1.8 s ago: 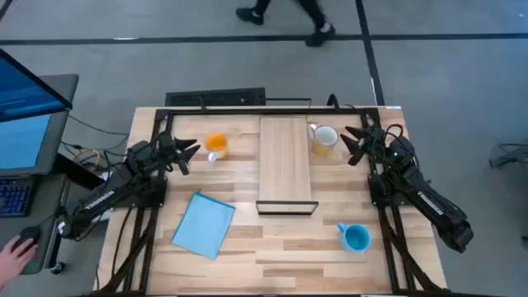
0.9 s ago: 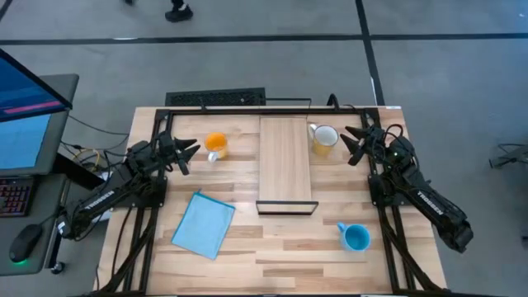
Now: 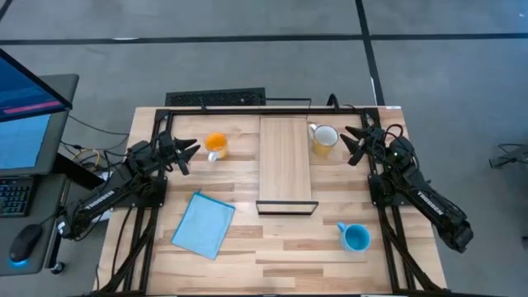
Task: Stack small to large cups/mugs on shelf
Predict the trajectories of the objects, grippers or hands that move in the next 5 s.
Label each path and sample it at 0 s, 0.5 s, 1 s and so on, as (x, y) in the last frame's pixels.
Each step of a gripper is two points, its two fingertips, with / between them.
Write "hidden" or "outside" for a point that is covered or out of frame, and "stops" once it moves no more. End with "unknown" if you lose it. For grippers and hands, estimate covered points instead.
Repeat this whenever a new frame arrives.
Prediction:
robot's left gripper: (198, 141)/(201, 146) (198, 141)/(201, 146) (198, 141)/(201, 146) (198, 141)/(201, 146) (192, 135)/(196, 139) (190, 132)/(194, 136) (189, 131)/(193, 135) (187, 125)/(191, 130) (191, 132)/(193, 137) (201, 135)/(202, 141) (226, 161)/(227, 167)

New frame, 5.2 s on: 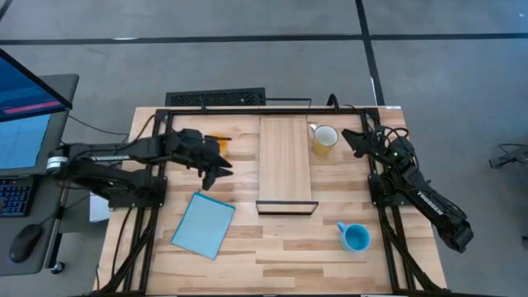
robot's left gripper: (233, 166)/(233, 172) (247, 164)/(248, 170) (249, 161)/(250, 167) (248, 155)/(250, 161) (248, 155)/(250, 161) (247, 157)/(248, 164) (245, 159)/(246, 166) stops
robot's right gripper: (342, 132)/(344, 130) (342, 132)/(345, 127) (348, 130)/(353, 124) (352, 119)/(358, 120) (339, 130)/(344, 131) (337, 138)/(342, 141) (333, 142)/(339, 144) (330, 141)/(336, 143) (333, 142)/(336, 142) (333, 142)/(335, 142) (332, 131)/(333, 131)

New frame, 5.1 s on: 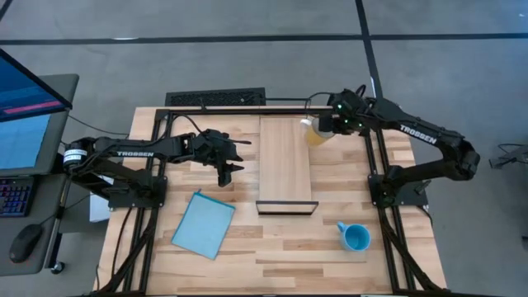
yellow mug with white interior: (318, 132) (304, 129) (290, 129) stops
robot's right gripper: (330, 129)/(331, 129) (314, 123)/(315, 122) (299, 120)/(301, 119) (294, 121)/(295, 121) (293, 121)/(294, 121) (292, 121)/(295, 120) (293, 122)/(296, 121) stops

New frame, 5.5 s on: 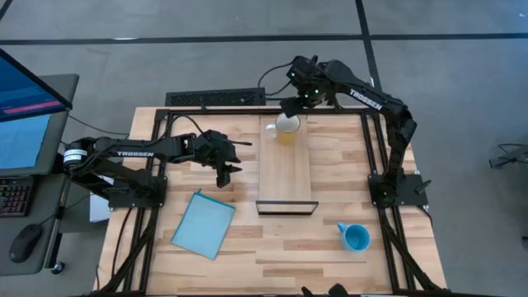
robot's left gripper: (241, 162)/(242, 169) (241, 162)/(241, 169) (248, 150)/(250, 156) (249, 136)/(253, 141) (226, 132)/(230, 138) (206, 143)/(211, 147) (200, 153)/(206, 155) (204, 154)/(210, 157) (209, 158)/(215, 161) (212, 153)/(217, 156) (214, 153)/(215, 155)
robot's right gripper: (293, 111)/(303, 106) (309, 120)/(319, 113) (328, 111)/(337, 102) (331, 119)/(339, 109) (332, 130)/(340, 122) (331, 129)/(338, 121) (333, 121)/(341, 114) stops

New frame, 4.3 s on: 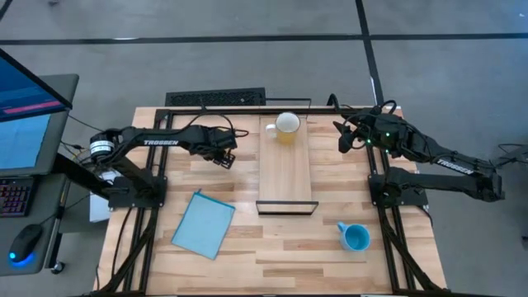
small orange mug: hidden hidden (229, 147) (246, 140) (268, 140) (285, 147) (289, 153) stops
robot's left gripper: (212, 153)/(218, 156) (213, 153)/(216, 155) (216, 156)/(217, 157) (237, 147)/(238, 148) (257, 144)/(258, 146) (271, 149)/(271, 152) (274, 151)/(274, 154) (271, 155)/(271, 157) (273, 154)/(273, 158) (270, 153)/(270, 159) (252, 154)/(252, 161)

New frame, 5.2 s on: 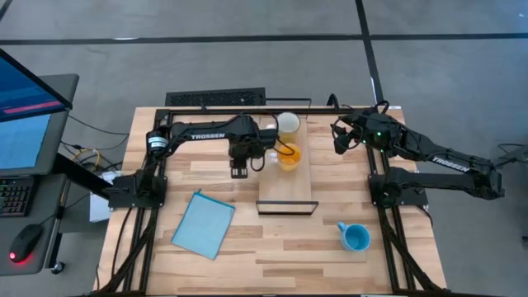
robot's left gripper: (236, 158)/(236, 164) (247, 150)/(248, 157) (252, 140)/(253, 147) (237, 142)/(238, 148) (235, 147)/(236, 154) (235, 149)/(236, 155) (235, 152)/(235, 158) stops
robot's right gripper: (330, 125)/(338, 117) (331, 127)/(339, 119) (331, 126)/(339, 119) (324, 144)/(327, 136) (342, 177)/(347, 173) (354, 199)/(360, 194) (355, 226)/(360, 217) (355, 233)/(361, 224) (357, 230)/(363, 220) (360, 232)/(370, 225) (364, 243)/(377, 240)

